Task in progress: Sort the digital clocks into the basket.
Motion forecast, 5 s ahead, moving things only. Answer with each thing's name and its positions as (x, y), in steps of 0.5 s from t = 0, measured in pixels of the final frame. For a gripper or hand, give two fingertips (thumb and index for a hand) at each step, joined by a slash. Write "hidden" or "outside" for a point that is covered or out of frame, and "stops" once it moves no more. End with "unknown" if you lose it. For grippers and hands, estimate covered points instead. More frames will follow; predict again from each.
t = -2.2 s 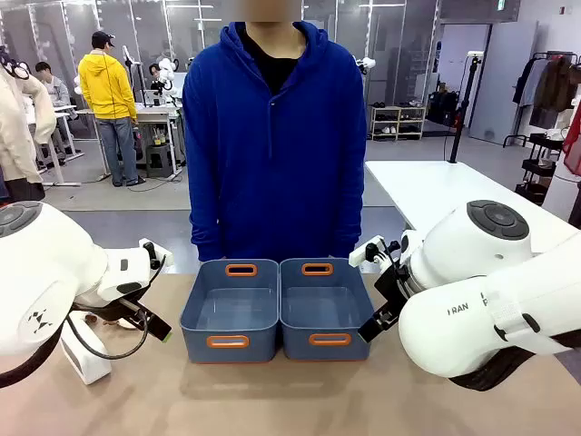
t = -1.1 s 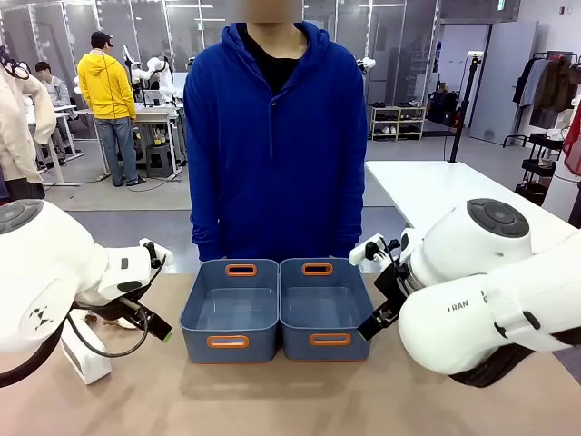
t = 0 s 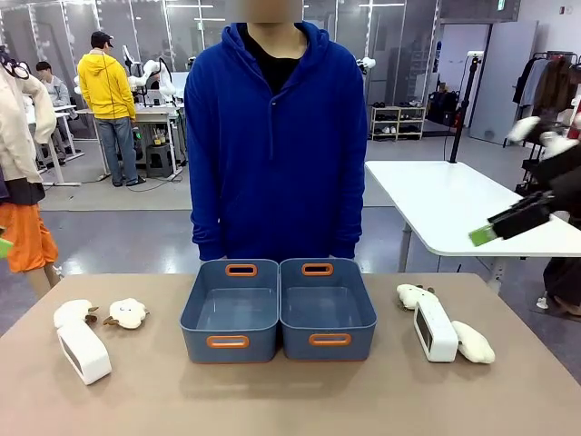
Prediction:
white cloud plush toy: (127, 313) (127, 313) (127, 313) (127, 313) (127, 313) (135, 308) (174, 279) (213, 251) (238, 290) (242, 309) (241, 308)
hand on the left: outside outside (224, 275)/(217, 284) (222, 271)/(214, 280) (184, 270)/(172, 284) (152, 298)/(121, 312) (190, 273)/(162, 289) (228, 248)/(203, 267) (253, 284)/(234, 297) (275, 264)/(265, 273) (291, 226)/(287, 233)
hand on the right: outside outside (331, 272)/(339, 281) (331, 270)/(339, 279) (331, 267)/(339, 276) (334, 263)/(342, 273) (341, 263)/(349, 273) (348, 264)/(356, 273) (350, 261)/(357, 271) (346, 256)/(353, 266) (344, 254)/(350, 263)
robot's left gripper: (8, 254)/(2, 237) outside stops
robot's right gripper: (486, 227)/(469, 241) (519, 232)/(503, 235) (520, 234)/(503, 235) (521, 233)/(504, 234) (521, 233)/(504, 234) (521, 233)/(504, 234) (521, 233)/(504, 235) (521, 233)/(504, 234) (521, 233)/(504, 234) (531, 231)/(508, 235) (503, 286)/(461, 291)

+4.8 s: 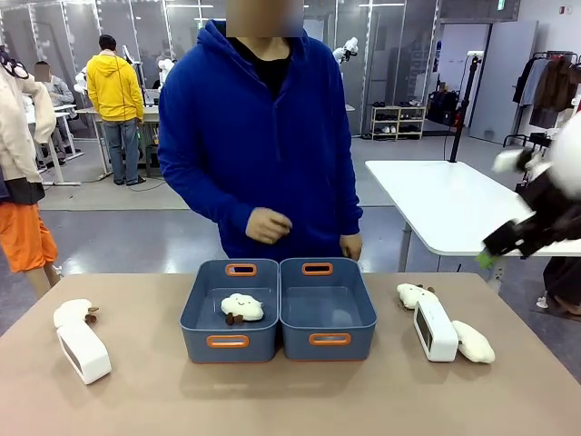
white digital clock: (435, 329) (435, 329) (435, 329) (432, 328) (423, 314) (414, 280) (373, 277) (421, 258) (478, 237) (457, 242) (416, 252)
white cloud plush toy: (417, 297) (417, 297) (417, 297) (417, 297) (417, 297) (417, 297) (417, 297) (364, 249) (266, 281) (235, 302) (223, 314)
hand on the left: (291, 226)/(287, 233) outside outside (266, 270)/(259, 279) (271, 267)/(264, 275) (276, 261)/(271, 272) (272, 258)/(266, 269) (260, 259)/(253, 271) (235, 258)/(229, 269) outside outside
hand on the right: (343, 253)/(350, 263) (345, 255)/(351, 264) (347, 262)/(354, 272) (358, 267)/(366, 273) (374, 270)/(382, 276) (398, 271)/(407, 283) (405, 299)/(423, 304) (353, 247)/(373, 261) (249, 282)/(266, 295) (265, 276)/(278, 286) (312, 254)/(322, 262)
robot's right gripper: (520, 253)/(483, 259) (482, 311)/(439, 312) (459, 329)/(418, 328) (440, 338)/(418, 337) (439, 334)/(420, 333) (429, 285)/(407, 287) (385, 280)/(365, 286) (436, 261)/(424, 272) (506, 241)/(499, 248) (483, 247)/(474, 255) (441, 256)/(430, 267)

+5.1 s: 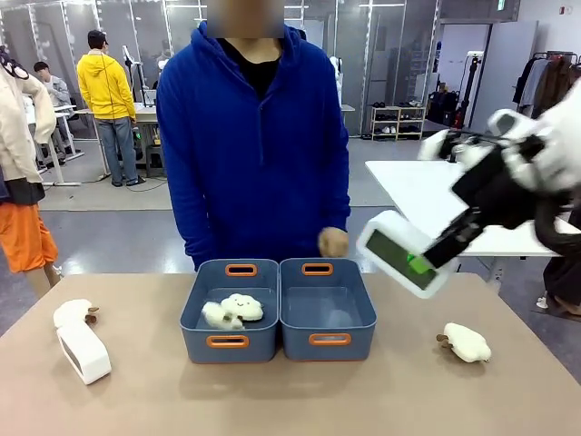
white digital clock: (408, 254) (356, 274) (332, 301) (328, 319) stops
white cloud plush toy: (221, 316) (220, 327) stops
white cloud plush toy: (74, 314) (74, 314) (74, 314) (74, 314) (74, 314) (74, 314) (75, 314) (77, 314) (79, 314) (105, 305) (173, 291)
hand on the left: outside outside outside (266, 262)/(259, 271) (261, 259)/(254, 270) (242, 262)/(236, 272) (219, 267)/(211, 277) (177, 287)/(157, 294) (134, 306)/(103, 312) (128, 306)/(97, 316) (184, 284)/(169, 304)
hand on the right: (321, 250)/(330, 257) outside outside (375, 270)/(382, 274) outside outside outside outside outside (326, 262)/(334, 272) (337, 263)/(345, 273)
robot's right gripper: (425, 257)/(413, 269) (353, 277)/(339, 289) (359, 282)/(334, 300) (368, 271)/(338, 284) (360, 278)/(332, 293) (358, 277)/(330, 291) (415, 232)/(397, 214) (523, 256)/(522, 215) (515, 252)/(515, 211) stops

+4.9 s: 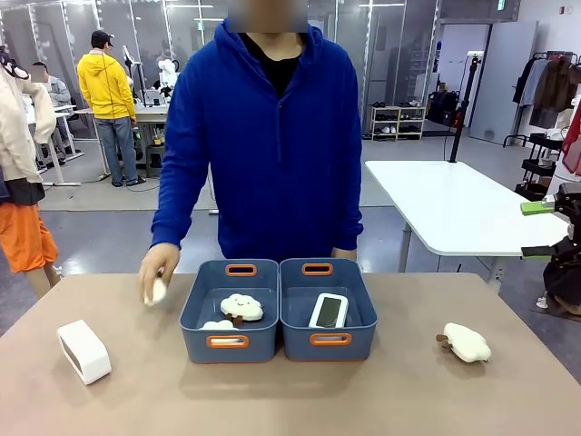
white digital clock: (83, 352) (83, 352) (83, 352) (83, 352) (83, 352) (83, 349) (81, 344) (91, 320) (111, 282) (148, 240) (184, 198)
white cloud plush toy: (155, 288) (244, 304) (245, 315) (243, 318) (241, 320) stops
white cloud plush toy: (466, 342) (466, 342) (466, 342) (466, 342) (466, 342) (466, 342) (466, 342) (466, 342) (450, 336) (370, 306) (291, 276)
hand on the left: (166, 282)/(150, 302) (257, 291)/(247, 313) (264, 304)/(252, 325) (237, 294)/(227, 309) (210, 283)/(202, 293) (212, 275)/(205, 283) (232, 269)/(225, 278) (244, 262)/(238, 272) (248, 256)/(243, 267) stops
hand on the right: (333, 263)/(341, 273) (352, 263)/(361, 272) (372, 263)/(377, 268) (362, 259)/(368, 266) (353, 255)/(359, 263) (365, 258)/(372, 266) (391, 267)/(401, 272) (414, 294)/(436, 301) (417, 319)/(452, 331) (349, 290)/(371, 304) (281, 261)/(290, 276)
robot's left gripper: outside (59, 307)/(27, 308) (99, 294)/(59, 306) (97, 304)/(51, 320) (103, 334)/(52, 351) (96, 356)/(81, 362) (95, 353)/(77, 360) (94, 313)/(68, 319) (144, 297)/(128, 290) (264, 266)/(253, 256) (224, 215)/(214, 212)

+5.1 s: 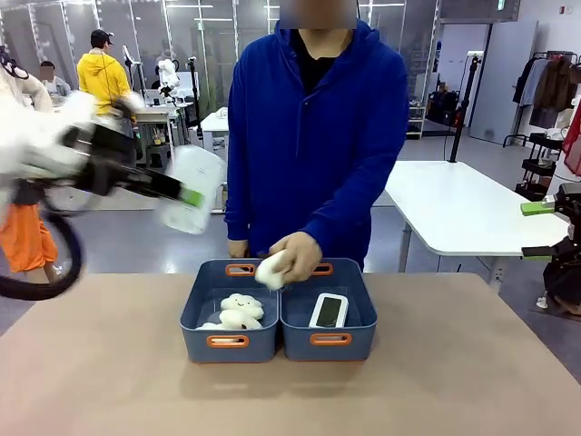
white digital clock: (192, 190) (90, 195) (128, 207) (228, 230) (273, 263) (294, 272) (321, 284) (325, 298) stops
white cloud plush toy: (275, 270) (244, 304) (257, 303) (257, 303) (259, 304) (262, 306) stops
hand on the left: (246, 256)/(241, 267) (241, 256)/(235, 267) outside outside outside outside outside outside outside outside (233, 266)/(226, 275)
hand on the right: (268, 255)/(274, 271) (243, 290)/(253, 300) (289, 245)/(294, 253) (350, 244)/(354, 255) (347, 245)/(348, 254) (355, 258)/(360, 266) (366, 269)/(373, 274) (373, 272)/(380, 278) (367, 272)/(375, 280) (356, 273)/(363, 281) (348, 273)/(355, 280)
robot's left gripper: (191, 198)/(182, 197) (96, 203)/(88, 203) (142, 218)/(133, 216) (251, 230)/(235, 227) (270, 283)/(252, 283) (334, 266)/(314, 268) (340, 285)/(309, 287) (344, 277)/(307, 279) (344, 279)/(307, 281) (343, 277)/(307, 280) (316, 224)/(283, 244)

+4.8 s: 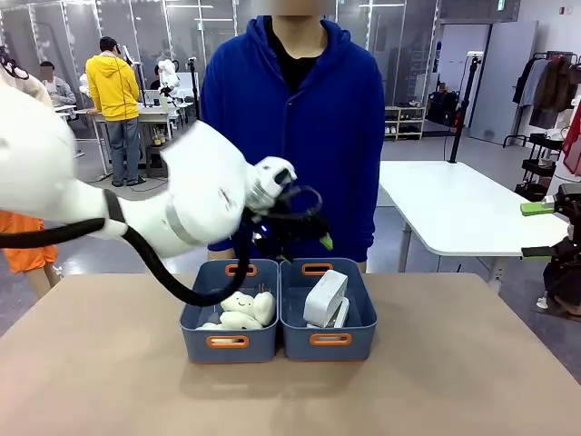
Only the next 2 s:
robot's left gripper: (332, 250)/(297, 262) (232, 194)/(212, 227) (98, 201)/(97, 248) (86, 207)/(88, 254) (89, 205)/(90, 252)

